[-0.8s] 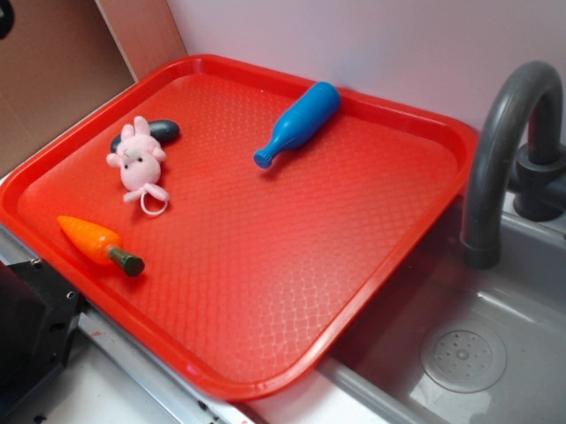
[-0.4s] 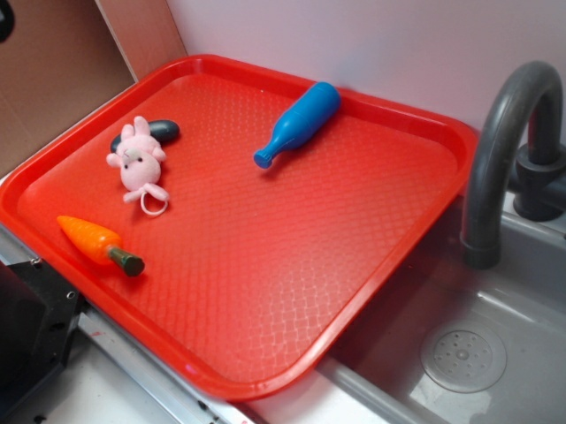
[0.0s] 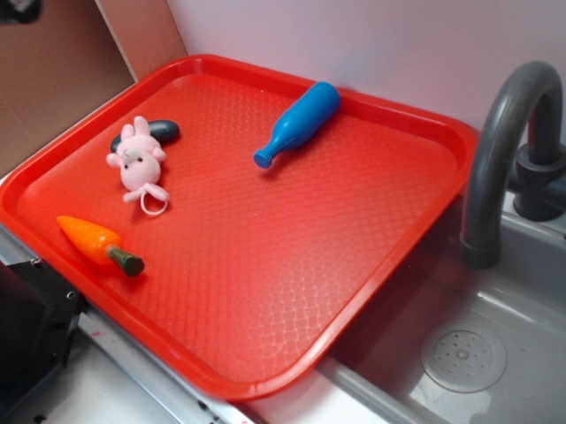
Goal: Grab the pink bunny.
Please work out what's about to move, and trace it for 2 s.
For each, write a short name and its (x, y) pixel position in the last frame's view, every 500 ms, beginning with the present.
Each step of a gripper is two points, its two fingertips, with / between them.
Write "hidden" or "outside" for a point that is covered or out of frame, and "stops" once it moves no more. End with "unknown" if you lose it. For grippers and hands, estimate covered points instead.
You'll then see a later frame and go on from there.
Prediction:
pink plush bunny: (139, 163) (139, 163) (139, 163) (139, 171) (140, 176)
robot's right gripper: outside/(20, 14) (2, 64)/(74, 46) (68, 105)/(130, 96) (109, 148)/(166, 139) (127, 168)/(178, 161)

